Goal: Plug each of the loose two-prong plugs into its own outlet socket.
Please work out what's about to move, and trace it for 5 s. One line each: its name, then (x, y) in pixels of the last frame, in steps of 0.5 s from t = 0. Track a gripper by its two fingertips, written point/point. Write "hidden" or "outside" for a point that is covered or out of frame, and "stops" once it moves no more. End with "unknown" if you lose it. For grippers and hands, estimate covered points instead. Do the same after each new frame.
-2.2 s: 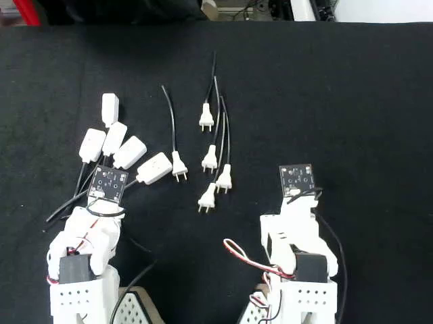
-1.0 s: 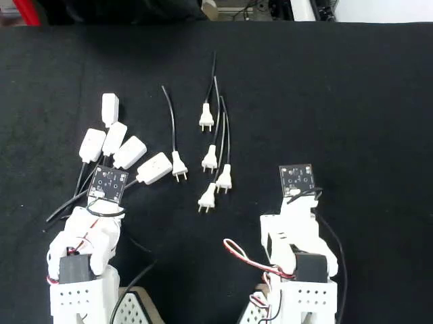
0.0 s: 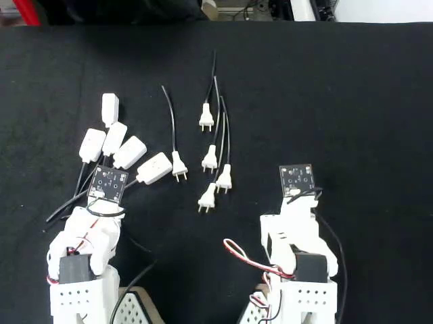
left gripper: (104, 204)/(111, 205) (104, 204)/(111, 205) (78, 189)/(90, 188) (103, 171)/(120, 177) (124, 156)/(147, 169) (137, 158)/(160, 175) (148, 160)/(170, 180) (152, 164)/(168, 182) (158, 184)/(172, 202) (168, 212)/(180, 237) (149, 206)/(169, 226)

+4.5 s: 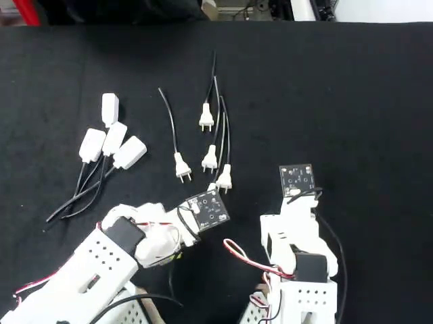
white two-prong plug with black cord: (225, 167) (225, 167) (225, 167) (225, 167) (226, 168) (229, 170) (231, 172) (234, 175) (235, 177) stops
left gripper: (168, 212)/(180, 237) (149, 206)/(169, 226) (122, 198)/(149, 212) (79, 190)/(104, 190) (82, 196)/(108, 197) (84, 198)/(109, 200) (86, 201)/(111, 203) stops
right gripper: (288, 202)/(295, 202) (288, 202)/(295, 202) (288, 202)/(294, 202) (285, 197)/(292, 196) (278, 181)/(288, 180) (259, 181)/(272, 179) (240, 182)/(256, 179) (226, 183)/(243, 179) stops

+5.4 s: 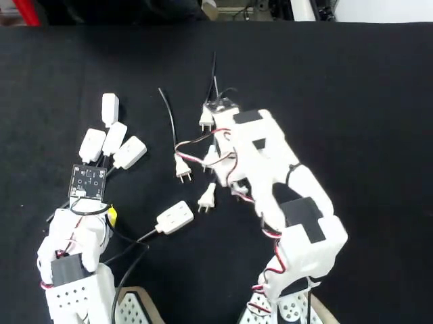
white two-prong plug with black cord: (238, 177) (244, 173) (226, 134) (202, 105) (187, 112) (186, 125) (188, 137) (198, 161) (200, 169) (202, 176) (202, 183)
left gripper: (88, 202)/(112, 205) (88, 202)/(112, 205) (90, 202)/(115, 205) (107, 184)/(136, 187) (136, 153)/(169, 158) (149, 154)/(180, 168) (155, 160)/(185, 181) (145, 153)/(178, 171) (120, 166)/(151, 177) (95, 179)/(123, 183) (79, 189)/(105, 188)
right gripper: (232, 184)/(246, 180) (240, 183)/(252, 178) (225, 151)/(236, 146) (198, 125)/(211, 120) (176, 129)/(192, 124) (174, 142)/(189, 136) (172, 149)/(187, 144) (170, 160)/(185, 153) (176, 172)/(189, 164) (181, 183)/(193, 176) (184, 193)/(195, 185)

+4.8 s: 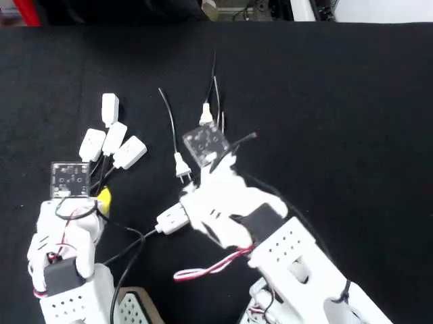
white outlet socket with black cord: (168, 221) (168, 221) (168, 221) (168, 221) (169, 221) (174, 225) (203, 224) (267, 215) (332, 205) (360, 202) (363, 202)
white two-prong plug with black cord: (203, 181) (200, 187) (198, 193) (197, 196) (197, 194) (198, 200) (199, 204) hidden hidden (392, 190) (392, 190)
white two-prong plug with black cord: (211, 187) (211, 187) (211, 187) (211, 187) (211, 187) (211, 187) (220, 183) (242, 174) (263, 165) (272, 161) (272, 161)
left gripper: (80, 187)/(107, 186) (77, 191)/(103, 190) (74, 196)/(99, 195) stops
right gripper: (184, 190)/(196, 182) (183, 197)/(194, 189) (182, 204)/(193, 196) (183, 208)/(194, 199) (183, 206)/(194, 197) (185, 212)/(196, 203) (213, 213)/(224, 206) (280, 205)/(291, 202) (347, 197)/(359, 199) (377, 193)/(390, 197) (362, 190)/(378, 189)

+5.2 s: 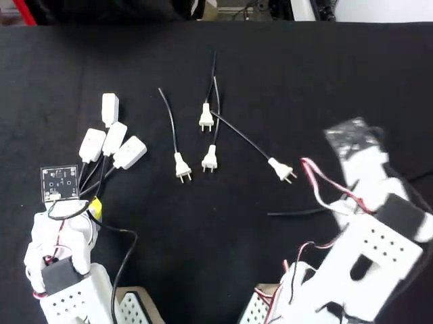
white two-prong plug with black cord: (272, 161) (272, 161) (272, 161) (272, 161) (274, 152) (213, 131) (173, 126) (169, 132) (170, 147) (179, 164) (191, 201)
left gripper: (72, 198)/(97, 197) (74, 202)/(99, 202) (76, 203)/(100, 204) (76, 203)/(100, 204) (76, 203)/(100, 204) (100, 191)/(128, 195) (128, 177)/(160, 182) (132, 174)/(165, 179) (127, 175)/(160, 181) (116, 174)/(152, 175) (105, 187)/(138, 188)
right gripper: (351, 190)/(369, 184) (279, 177)/(296, 165) (274, 176)/(290, 163) (277, 173)/(287, 165) (279, 164)/(288, 155) (215, 147)/(227, 138) (168, 144)/(184, 137) (158, 150)/(174, 145) (152, 164)/(169, 159) (153, 170)/(170, 166) (177, 202)/(191, 195)

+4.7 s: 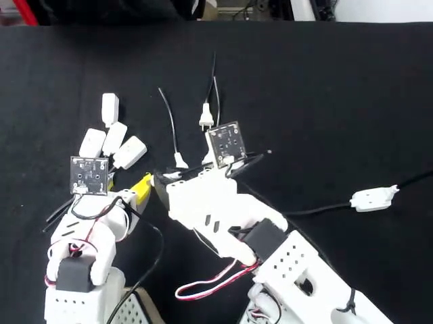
white two-prong plug with black cord: (181, 174) (198, 219) (202, 217) (202, 217) (202, 217) (202, 217) (207, 211) (197, 182) (179, 152) (178, 171) (177, 191)
white two-prong plug with black cord: (212, 148) (212, 148) (212, 148) (212, 148) (212, 148) (212, 148) (208, 148) hidden hidden hidden (196, 139)
white two-prong plug with black cord: (207, 109) (207, 109) (207, 109) (207, 109) (207, 109) (207, 109) (207, 109) (203, 108) (198, 107) stops
left gripper: (114, 173)/(150, 173) (99, 196)/(129, 198) (82, 205)/(108, 206) (82, 206)/(108, 207) (83, 207)/(109, 208) (83, 207)/(109, 209) (83, 207)/(109, 209) (93, 201)/(122, 204) (108, 193)/(141, 196) (116, 188)/(149, 192) (123, 183)/(157, 188)
right gripper: (154, 173)/(171, 168) (191, 221)/(205, 213) (196, 221)/(211, 213) (191, 205)/(212, 198) (191, 215)/(210, 209) (190, 225)/(208, 219) (198, 219)/(213, 215) (186, 195)/(200, 190) (165, 168)/(180, 162) (161, 180)/(172, 174) (157, 193)/(165, 186)

